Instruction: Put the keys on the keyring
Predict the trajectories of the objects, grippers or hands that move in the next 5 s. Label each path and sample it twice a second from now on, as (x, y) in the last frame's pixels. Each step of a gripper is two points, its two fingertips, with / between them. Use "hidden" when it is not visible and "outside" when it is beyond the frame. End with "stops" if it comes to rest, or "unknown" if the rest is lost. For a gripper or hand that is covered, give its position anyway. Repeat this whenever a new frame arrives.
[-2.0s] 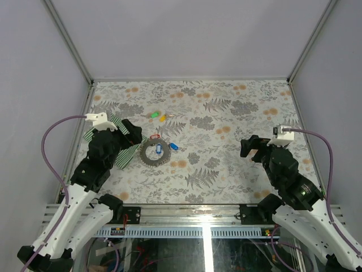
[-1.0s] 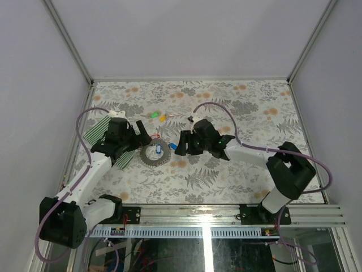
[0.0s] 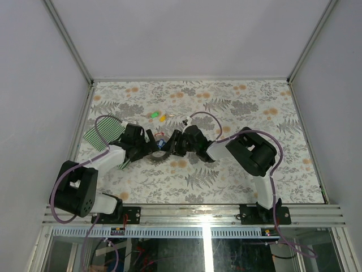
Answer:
large metal keyring disc with blue and red key tags: (158, 149) (164, 145) (170, 141) (187, 133) (183, 130) (177, 130) (173, 124) (169, 116) (175, 136) (181, 147) (187, 150)
robot's left gripper: (144, 156)/(159, 148) (143, 156)/(159, 148) (131, 134)/(148, 129) (146, 128)/(160, 133) (158, 121)/(166, 131) (166, 124)/(168, 128) (166, 125)/(167, 126) (164, 109)/(165, 109) (175, 134)/(177, 135) (189, 146)/(191, 147) (185, 146)/(186, 148)
robot's right gripper: (162, 149)/(168, 152) (165, 150)/(166, 151) (178, 144)/(179, 144) (198, 138)/(199, 137) (193, 135)/(194, 134) (187, 135)/(187, 134) (187, 136)/(189, 134) (225, 132)/(240, 129) (231, 136)/(248, 135) (226, 141)/(242, 137) (221, 139)/(230, 133)

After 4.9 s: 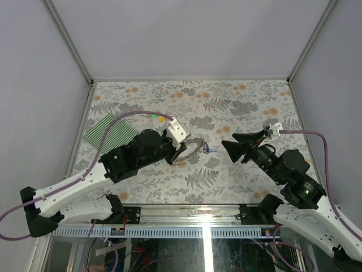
large metal keyring disc with blue and red key tags: (187, 150) (190, 150) (192, 151) (194, 151) (193, 150) (193, 149) (193, 149) (193, 149) (193, 149) (190, 149) (183, 143)
robot's right gripper: (222, 140)/(232, 134) (218, 136)/(225, 131) (208, 134)/(212, 131) (203, 140)/(206, 138) (206, 144)/(211, 141) (214, 135)/(217, 133) (204, 141)/(208, 139) (218, 141)/(222, 140) (206, 132)/(210, 129) (201, 143)/(205, 140) (195, 152)/(198, 147)

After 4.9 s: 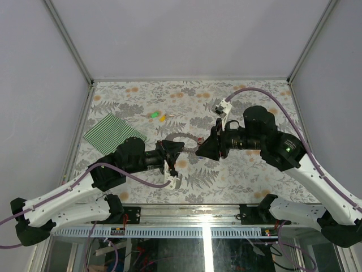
large metal keyring disc with blue and red key tags: (183, 143) (183, 143) (183, 144) (183, 145) (188, 144) (189, 133) (189, 124) stops
robot's left gripper: (186, 146)/(185, 148) (187, 147)/(186, 149) (187, 148)/(187, 150) (187, 148)/(187, 150) (187, 147)/(187, 149) (186, 132)/(187, 134) (182, 117)/(184, 118) (184, 120)/(186, 120) stops
robot's right gripper: (196, 152)/(199, 148) (190, 152)/(195, 146) (188, 154)/(193, 147) (189, 155)/(191, 151) (197, 150)/(200, 146) (208, 139)/(214, 129) (200, 129)/(204, 122) (192, 120)/(194, 116) (187, 120)/(189, 116) (186, 118)/(189, 114) (186, 116)/(189, 112)

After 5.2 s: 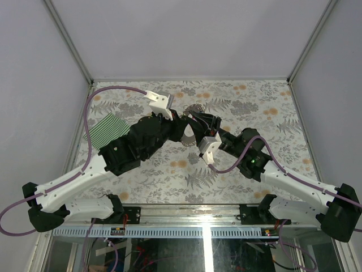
large metal keyring disc with blue and red key tags: (192, 125) (192, 126) (193, 128) (194, 135) (195, 151) (190, 167) (191, 170) (193, 176) (192, 178) stops
robot's left gripper: (186, 120)/(188, 120) (187, 121)/(188, 121) (187, 121)/(188, 122) (185, 127)/(191, 131) (184, 138)/(188, 147) (192, 150)/(192, 151) (192, 153)/(192, 157) (195, 155)/(195, 164) (195, 160)/(195, 162) (194, 154)/(194, 154) (195, 156)/(195, 165)
robot's right gripper: (186, 117)/(189, 111) (186, 116)/(188, 113) (188, 114)/(188, 114) (192, 120)/(192, 120) (199, 131)/(199, 131) (196, 148)/(196, 148) (197, 155)/(197, 155) (197, 160)/(197, 160) (197, 161)/(197, 161) (202, 161)/(202, 161) (202, 162)/(202, 162)

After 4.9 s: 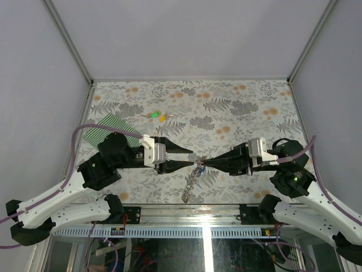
large metal keyring disc with blue and red key tags: (193, 180) (193, 180) (193, 180) (193, 179) (192, 173) (204, 170) (208, 164) (205, 166) (202, 168) (203, 165) (201, 169)
robot's left gripper: (195, 154)/(195, 163) (197, 158)/(197, 165) (199, 163)/(199, 165) (200, 157)/(200, 157) (202, 149)/(202, 149) (203, 145)/(203, 145) (195, 136)/(198, 141) (188, 146)/(190, 155) (190, 145)/(192, 151) (194, 147)/(195, 153) (197, 150)/(198, 153)
robot's right gripper: (202, 162)/(202, 162) (201, 164)/(201, 164) (200, 165)/(200, 165) (200, 161)/(200, 161) (202, 156)/(202, 156) (206, 155)/(206, 155) (209, 152)/(209, 152) (203, 149)/(203, 149) (198, 149)/(198, 149) stops

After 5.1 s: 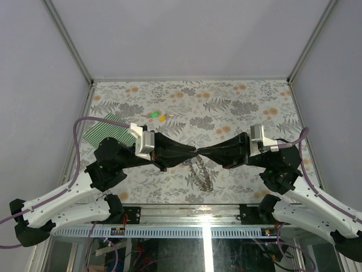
large metal keyring disc with blue and red key tags: (200, 169) (199, 170) (197, 171) (193, 170) (188, 164) (191, 161) (200, 165) (198, 170) (195, 175) (190, 173) (194, 173)
robot's left gripper: (198, 150)/(198, 153) (197, 154)/(197, 154) (195, 155)/(195, 155) (191, 158)/(191, 158) (185, 150)/(185, 150) (190, 149)/(190, 149) (193, 154)/(193, 154) (191, 158)/(191, 158) (191, 158)/(191, 158) (193, 159)/(193, 159) (194, 155)/(194, 161)
robot's right gripper: (198, 150)/(198, 150) (199, 153)/(200, 147) (206, 150)/(208, 140) (199, 157)/(200, 151) (194, 161)/(195, 157) (191, 163)/(191, 159) (203, 163)/(203, 156) (203, 154)/(204, 146) (198, 159)/(198, 151) (194, 158)/(194, 155) (195, 157)/(195, 157)

